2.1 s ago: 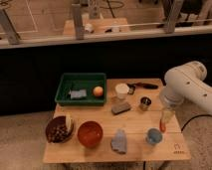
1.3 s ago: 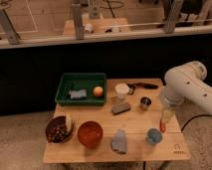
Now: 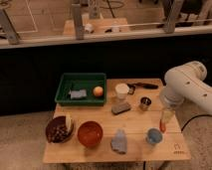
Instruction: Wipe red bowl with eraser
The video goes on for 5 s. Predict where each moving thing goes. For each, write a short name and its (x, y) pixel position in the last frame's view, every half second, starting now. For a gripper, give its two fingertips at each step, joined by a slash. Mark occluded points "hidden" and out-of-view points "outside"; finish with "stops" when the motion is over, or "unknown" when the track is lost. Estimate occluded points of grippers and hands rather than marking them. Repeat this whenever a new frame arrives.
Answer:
robot's right gripper: (162, 124)/(156, 100) (162, 124)/(156, 100) (144, 127)/(136, 105) (137, 127)/(128, 107) (136, 127)/(126, 107) (133, 120)/(123, 102) (132, 119)/(123, 102) (129, 118)/(121, 101) (125, 115)/(120, 105) (122, 110)/(122, 109) (122, 107)/(121, 106)

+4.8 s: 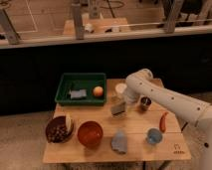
grey eraser: (120, 108) (117, 107) (114, 109) (107, 115) (102, 121) (96, 128) (95, 129) (90, 132) (88, 136) (89, 134) (89, 134)
robot's right gripper: (122, 108)/(122, 107) (118, 107)/(118, 106) (118, 107)/(117, 106) (111, 114)/(110, 112) (105, 119)/(104, 117) (99, 123)/(98, 122) (98, 124)/(97, 123) (94, 127)/(93, 126) (92, 130)/(91, 130) (94, 130)/(93, 129) (95, 126)/(94, 126)

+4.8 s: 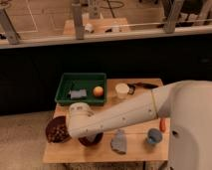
grey eraser: (90, 133) (88, 135) (87, 136) (88, 136) (90, 132) (88, 132) (88, 137) (87, 137) (85, 133) (81, 139) (90, 141)
red bowl: (90, 134) (90, 134) (89, 134) (89, 134) (91, 134) (90, 134) (87, 137) (87, 139) (90, 140) (87, 145) (88, 145)
robot's right gripper: (95, 128)/(94, 127) (93, 125)/(92, 125) (87, 129)/(86, 129) (94, 131)/(93, 130) (97, 126)/(96, 125) (89, 126)/(88, 125) (88, 133)/(87, 132) (97, 130)/(95, 129) (90, 128)/(89, 127) (86, 132)/(84, 131) (97, 136)/(96, 135)

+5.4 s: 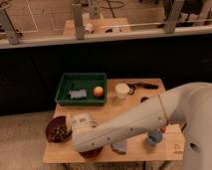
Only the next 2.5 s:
grey eraser: (92, 141) (82, 139) hidden hidden hidden (78, 142)
red bowl: (90, 145) (89, 143) (84, 143) stops
robot's right gripper: (98, 134)/(97, 134) (87, 133)/(86, 132) (82, 136)/(81, 136) (93, 138)/(91, 137) (89, 132)/(87, 131) (80, 135)/(79, 135)

